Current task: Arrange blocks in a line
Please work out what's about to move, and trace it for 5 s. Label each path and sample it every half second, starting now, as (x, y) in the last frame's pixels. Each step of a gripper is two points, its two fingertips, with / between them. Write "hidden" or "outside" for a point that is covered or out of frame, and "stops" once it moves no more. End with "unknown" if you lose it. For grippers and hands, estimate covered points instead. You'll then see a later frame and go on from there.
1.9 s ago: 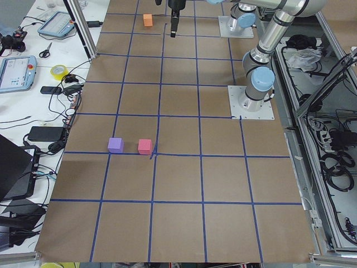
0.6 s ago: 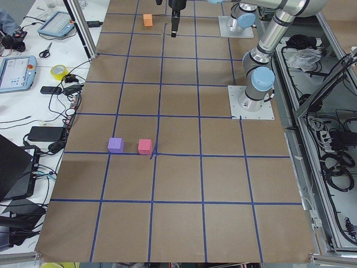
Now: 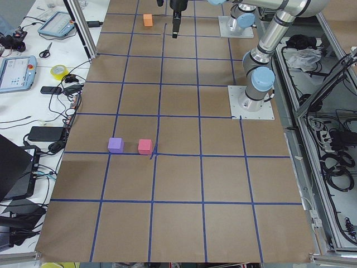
orange block: (148, 20) (148, 20) (148, 20) (148, 20) (148, 20) (145, 19) (143, 21) (143, 36) (144, 49) (147, 56) (147, 57)
robot's left gripper: (174, 39)/(175, 28) (174, 39)/(175, 28) (174, 39)/(175, 28) (174, 39)/(175, 28) (174, 39)/(174, 28) (174, 39)/(174, 28) (174, 39)/(174, 28) (174, 39)/(174, 28) (174, 39)/(174, 28) (170, 41)/(171, 30) (163, 43)/(165, 32)
robot's right gripper: outside (152, 4)/outside (146, 10)/(146, 3) (146, 19)/(145, 12) (147, 23)/(146, 16) (146, 23)/(145, 18) (140, 22)/(139, 18) (139, 37)/(139, 33) (142, 51)/(142, 47) (145, 57)/(144, 53) (144, 58)/(144, 53)

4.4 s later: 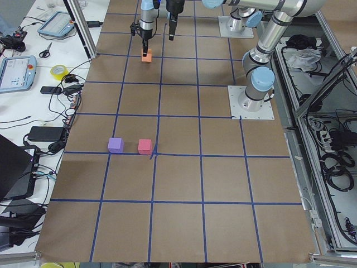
orange block: (147, 55) (147, 57) (147, 58) (147, 60) (147, 60) (147, 60) (147, 60) (147, 60) (147, 60) (145, 61) (143, 62)
robot's left gripper: (172, 40)/(173, 29) (164, 42)/(166, 32) (160, 43)/(161, 32) (154, 53)/(156, 42) (151, 73)/(153, 63) (145, 77)/(146, 67) (143, 64)/(143, 54) (143, 61)/(144, 52) (144, 64)/(144, 55) (145, 64)/(145, 57) (143, 63)/(143, 58)
robot's right gripper: (144, 57)/(144, 52) (144, 59)/(144, 54) (141, 44)/(142, 37) (153, 19)/(154, 11) (157, 5)/outside (154, 2)/outside outside outside outside outside outside

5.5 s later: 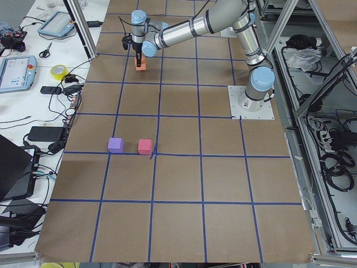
orange block: (141, 63) (132, 90) (127, 112) (128, 122) (129, 132) (130, 140) (130, 141) (130, 143) stops
robot's left gripper: (134, 74)/(133, 68) (126, 93)/(126, 87) (124, 123)/(125, 116) (131, 138)/(131, 130) (127, 142)/(128, 133) (125, 144)/(127, 136) (125, 146)/(127, 137) (126, 148)/(128, 139) stops

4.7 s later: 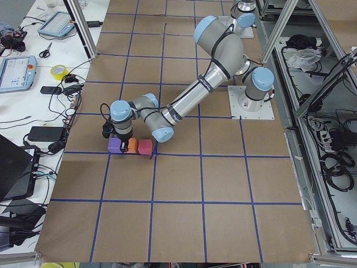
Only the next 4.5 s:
robot's left gripper: (126, 150)/(128, 141) (127, 150)/(129, 142) (126, 153)/(129, 139) (123, 148)/(126, 133) (132, 118)/(135, 102) (148, 81)/(151, 67) (152, 60)/(152, 46) (159, 43)/(159, 31) stops

